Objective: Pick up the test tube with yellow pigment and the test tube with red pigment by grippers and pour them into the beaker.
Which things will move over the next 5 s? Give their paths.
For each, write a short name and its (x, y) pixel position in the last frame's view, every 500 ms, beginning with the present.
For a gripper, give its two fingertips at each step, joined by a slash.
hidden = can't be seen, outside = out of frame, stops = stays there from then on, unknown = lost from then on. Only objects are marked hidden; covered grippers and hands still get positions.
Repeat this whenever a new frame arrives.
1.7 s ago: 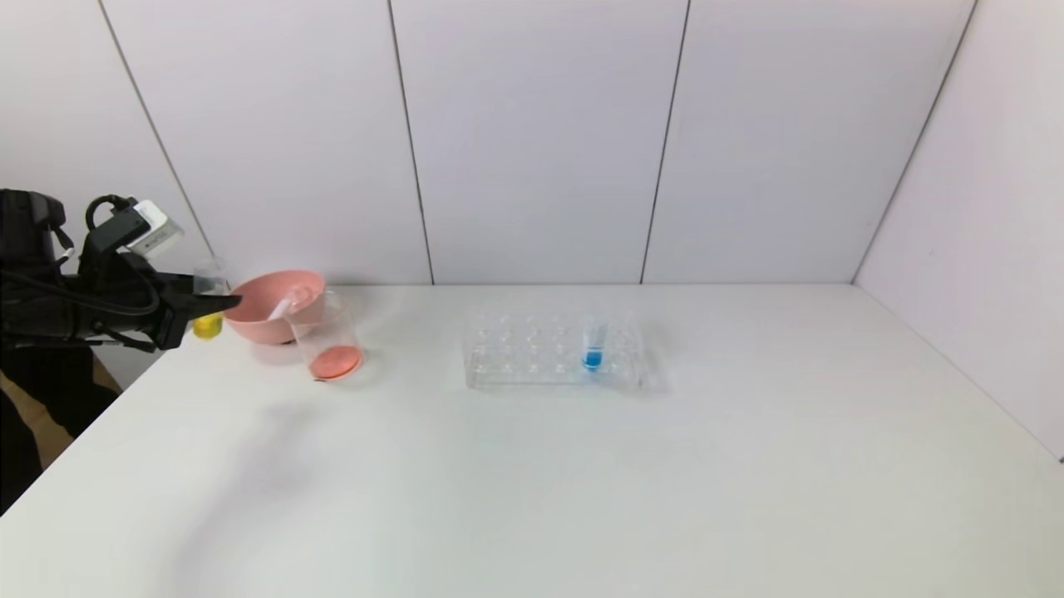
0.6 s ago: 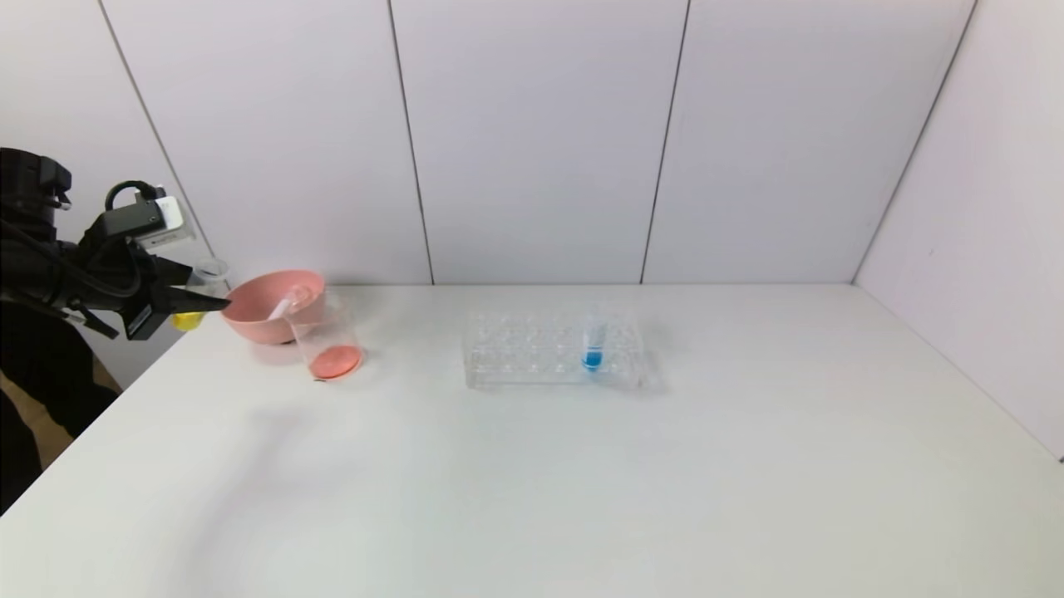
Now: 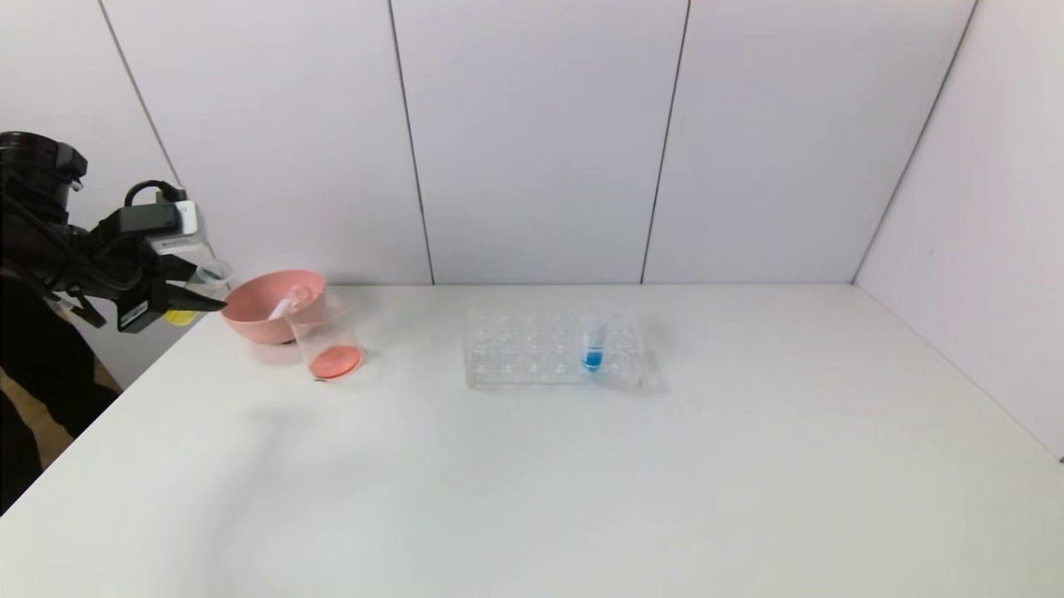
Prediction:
test tube with yellow pigment: (196, 296) (199, 295) (202, 294) (206, 294) (211, 294) (215, 294) (219, 294) (222, 294) (226, 294) stops
robot's left gripper: (216, 285)/(219, 301) (220, 283)/(220, 299) (223, 291)/(221, 307) (230, 292)/(229, 308) (236, 292)/(234, 308) (242, 296)/(240, 311) (245, 296)/(242, 312) stops

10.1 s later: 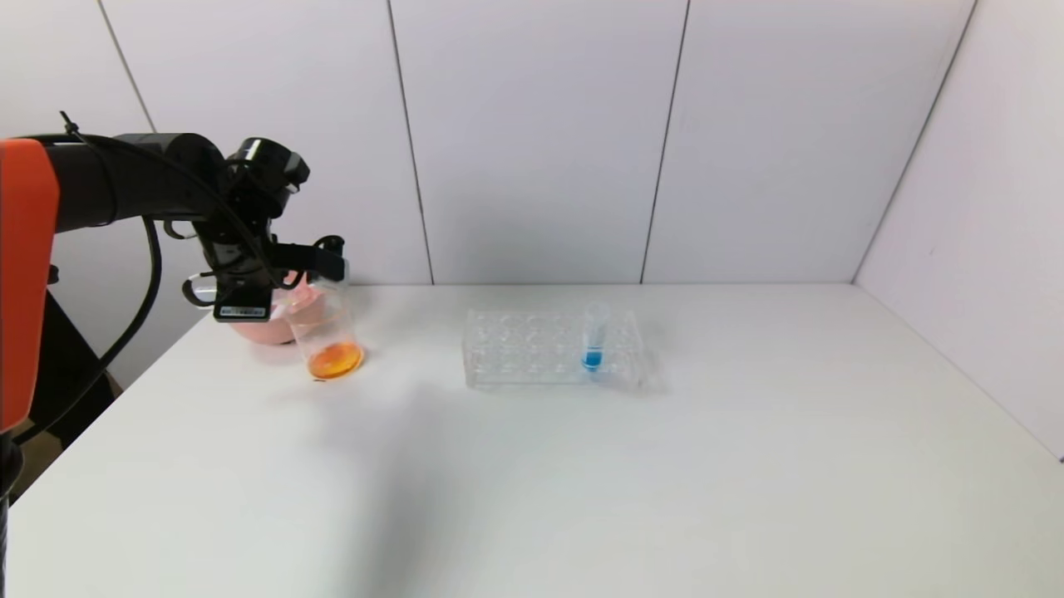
test tube with yellow pigment: (244, 292) (244, 292) (247, 293) (250, 288) (245, 262) (234, 227) (226, 197) (226, 192) (229, 212) (234, 241) (242, 266)
robot's left gripper: (255, 291)/(254, 307) (254, 290)/(253, 307) (254, 292)/(253, 308) (264, 285)/(265, 301) (265, 252)/(275, 265) (245, 213)/(259, 221) (229, 172)/(246, 174) (224, 170)/(240, 169) (220, 199)/(237, 197) (221, 223)/(237, 221) (238, 251)/(252, 250)

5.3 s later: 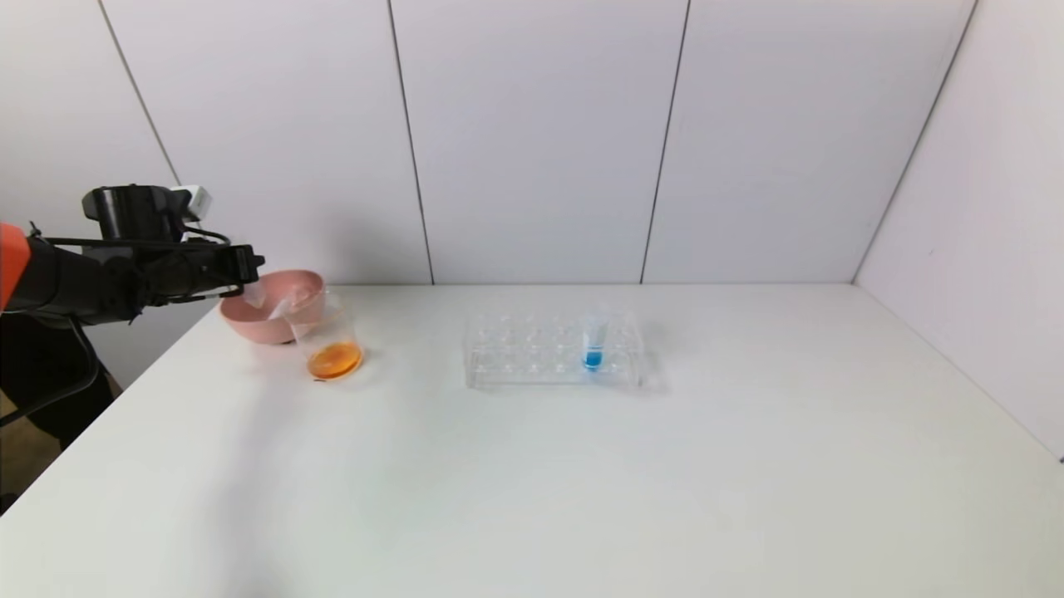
test tube with yellow pigment: (248, 277) (249, 284) (253, 287) (274, 294) stops
robot's left gripper: (243, 262)/(258, 260) (244, 270)/(258, 268) (243, 272)/(259, 270) (227, 272)/(276, 265) (211, 257)/(273, 252) (169, 187)/(245, 191) (81, 91)/(177, 105) outside outside outside outside

